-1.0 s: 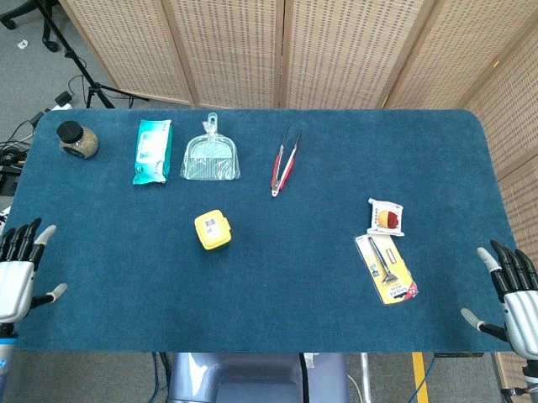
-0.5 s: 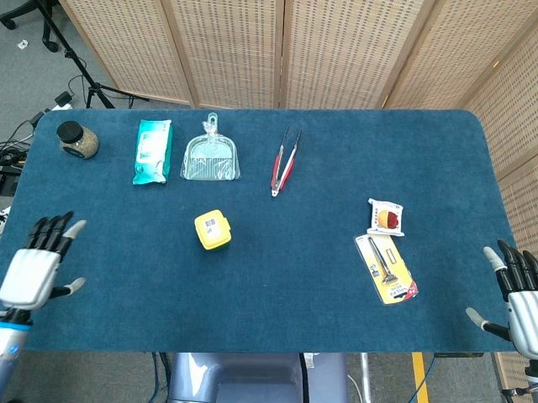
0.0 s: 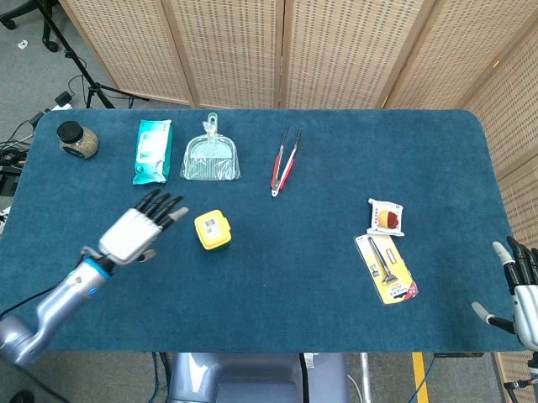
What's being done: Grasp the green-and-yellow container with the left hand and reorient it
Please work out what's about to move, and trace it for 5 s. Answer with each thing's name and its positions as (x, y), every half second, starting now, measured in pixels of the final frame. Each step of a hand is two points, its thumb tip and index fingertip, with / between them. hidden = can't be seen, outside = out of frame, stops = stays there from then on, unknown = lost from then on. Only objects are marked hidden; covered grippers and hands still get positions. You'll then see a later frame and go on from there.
green-and-yellow container: (213, 230) (213, 230) (207, 233) (182, 233) (127, 245) (116, 248) (120, 246) (120, 246) (120, 247) (113, 244) (124, 238)
left hand: (155, 253)/(187, 209) (207, 240)/(229, 207) (205, 245)/(224, 220) (172, 248)/(194, 213) (117, 262)/(130, 221) (109, 266)/(118, 219) (115, 266)/(129, 212) (120, 268)/(137, 220) (124, 266)/(135, 234) (121, 261)/(124, 239) (135, 254)/(131, 233)

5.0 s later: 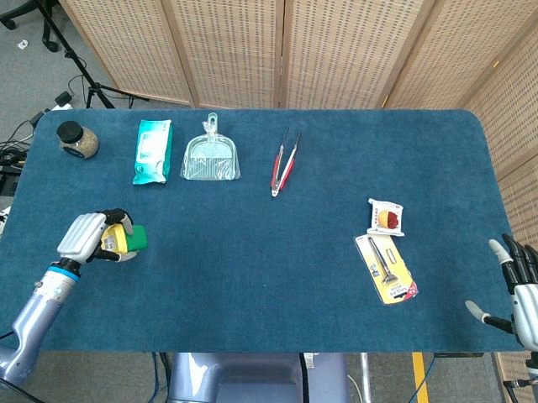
green-and-yellow container: (124, 238) (157, 245) (146, 260) (146, 260) (146, 260) (146, 260) (146, 260) (147, 258) (156, 252) (164, 251) (166, 256)
left hand: (135, 254)/(131, 233) (171, 257)/(153, 240) (154, 269)/(147, 212) (151, 274)/(150, 215) (161, 282)/(168, 225) (162, 283)/(170, 229) (164, 280)/(171, 237) (165, 273)/(167, 248) (171, 264)/(169, 246) (176, 261)/(173, 239) (178, 265)/(173, 231)
right hand: (467, 302)/(490, 241) (466, 302)/(490, 241) (470, 301)/(496, 240) (471, 303)/(498, 241) (469, 305)/(496, 242) (468, 307)/(493, 243) (470, 304)/(496, 241) (475, 301)/(504, 238) stops

